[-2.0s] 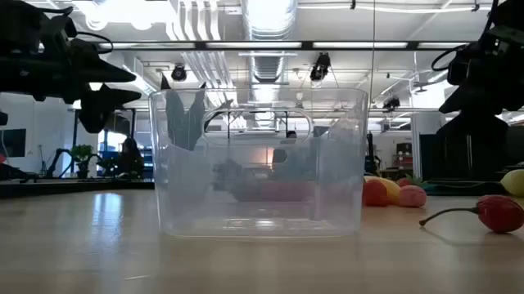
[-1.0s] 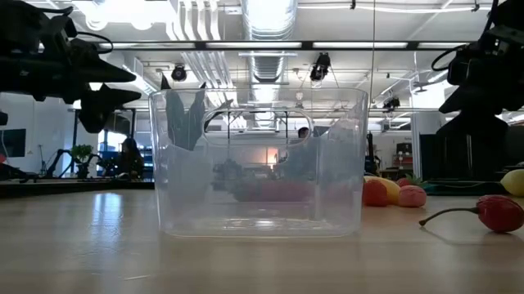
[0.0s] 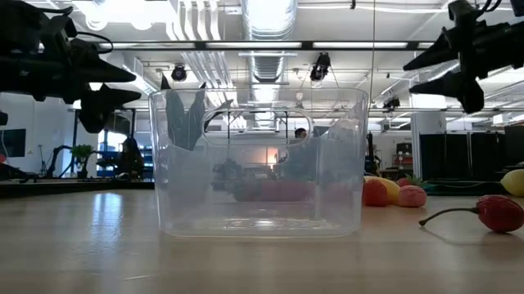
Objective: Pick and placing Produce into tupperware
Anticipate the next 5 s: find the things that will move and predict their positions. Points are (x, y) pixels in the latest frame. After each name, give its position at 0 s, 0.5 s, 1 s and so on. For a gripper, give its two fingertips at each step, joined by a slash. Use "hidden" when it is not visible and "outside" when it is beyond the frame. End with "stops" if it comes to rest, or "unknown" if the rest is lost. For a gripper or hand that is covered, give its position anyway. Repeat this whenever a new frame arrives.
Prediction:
robot's right gripper: (402, 70)/(408, 90) (406, 16)/(409, 39) (390, 28)/(400, 48) (445, 79)/(460, 81) (497, 115)/(501, 111) (502, 138)/(500, 135) (488, 150)/(489, 147) (513, 163)/(520, 160) (519, 180)/outside (512, 191)/(519, 184) outside

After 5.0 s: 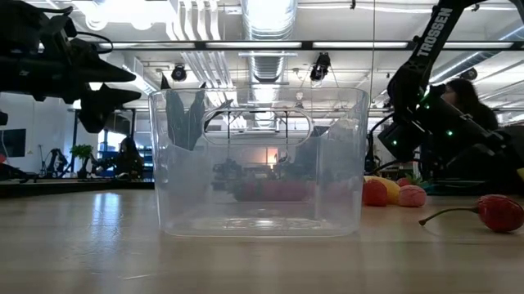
yellow lemon: (520, 181) (515, 179) (472, 159) (357, 107) (268, 100) (218, 161) (198, 185) stops
robot's left gripper: (140, 102)/(137, 88) (140, 102)/(137, 88) (140, 102)/(137, 88) (140, 102)/(137, 88) (140, 102)/(137, 88) (142, 102)/(139, 88) (146, 54)/(140, 37) (171, 74)/(166, 62) (223, 121)/(221, 116) (241, 160)/(239, 160) (247, 167)/(247, 168)
robot's right gripper: outside outside (453, 164)/(469, 167) (293, 63)/(310, 86) (260, 80)/(287, 112) (232, 2)/(261, 42) outside/(306, 19) outside/(329, 18) outside/(364, 6) (367, 1)/(388, 17) (377, 9)/(397, 23)

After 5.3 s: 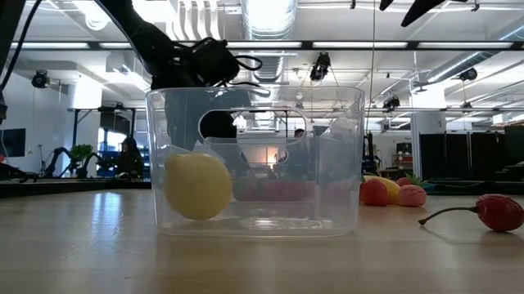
red pepper with stem: (252, 190) (252, 190) (252, 190) (252, 190) (252, 190) (252, 189) (255, 154) (253, 92) (240, 105) (232, 195) (224, 198)
robot's left gripper: (248, 165)/(249, 166) (263, 133)/(266, 131) (258, 137)/(259, 136) (252, 165)/(244, 170) (252, 182)/(245, 189) (253, 188)/(248, 193) (260, 166)/(257, 169) (262, 86)/(263, 76) (249, 115)/(248, 103) (228, 124)/(227, 110) (224, 131)/(223, 129)
robot's right gripper: (383, 12)/(403, 27) (387, 18)/(408, 32) (387, 17)/(408, 32) (387, 18)/(408, 32) (388, 18)/(409, 32) (388, 19)/(409, 32) (390, 19)/(410, 33) (396, 20)/(412, 34) (410, 31)/(428, 45) (414, 40)/(432, 53) (414, 40)/(432, 53)

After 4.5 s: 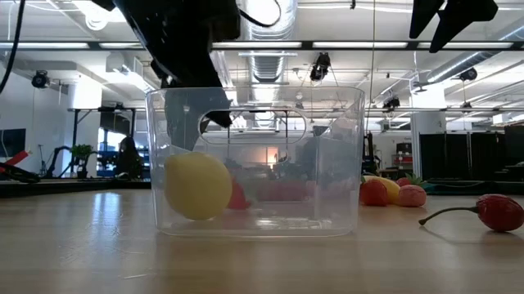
robot's left gripper: (228, 124)/(227, 110) (224, 131)/(223, 129) (230, 165)/(225, 168) (253, 136)/(251, 136) (260, 126)/(259, 126) (253, 143)/(251, 143) (253, 176)/(250, 178) (253, 168)/(248, 166) (252, 185)/(246, 185) stops

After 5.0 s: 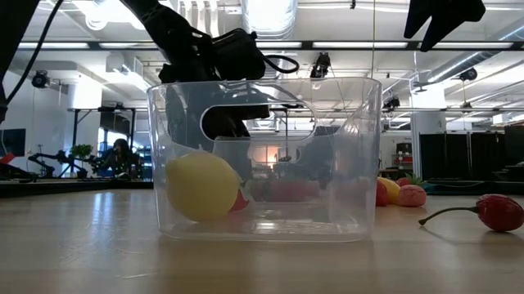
red strawberry: (252, 191) (252, 191) (252, 191) (253, 143) (258, 80) (252, 142) (248, 191) stops
robot's left gripper: (252, 185)/(249, 189) (251, 188)/(248, 190) (252, 187)/(250, 189) (250, 148)/(249, 148) (253, 87)/(250, 76) (252, 114)/(249, 92) (244, 104)/(244, 88) (259, 164)/(259, 156) (262, 170)/(262, 169) (267, 176)/(266, 173) (273, 181)/(271, 178)
robot's right gripper: (408, 40)/(423, 52) (408, 40)/(423, 52) (408, 40)/(423, 52) (408, 40)/(423, 52) (408, 39)/(423, 51) (409, 38)/(425, 51) (397, 31)/(414, 47) stops

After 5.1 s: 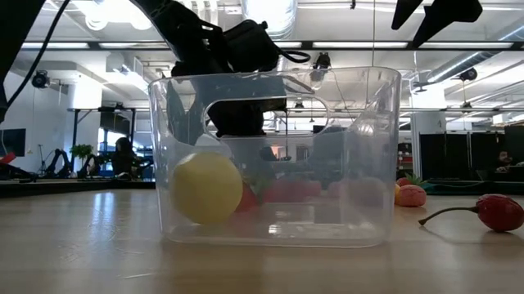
yellow lemon: (206, 188) (218, 189) (215, 189) (216, 189) (217, 189) (224, 190) (225, 190) (224, 190) (225, 190) (229, 190) (231, 190)
clear plastic container: (277, 157) (287, 157) (288, 157) (289, 156) (291, 156) (295, 156) (296, 156) (296, 156) (297, 156) (305, 155) (312, 154)
red strawberry: (250, 193) (254, 193) (253, 193) (254, 193) (255, 193) (262, 193) (265, 193) (265, 193) (266, 193) (270, 193) (273, 193)
robot's left gripper: (272, 181)/(271, 178) (256, 185)/(251, 185) (270, 177)/(260, 178) (276, 186)/(266, 187) (276, 187)/(266, 188) (254, 198)/(245, 201) (260, 177)/(254, 179) (269, 175)/(265, 175) (270, 180)/(267, 181) (275, 181)/(273, 183) (273, 189)/(271, 191)

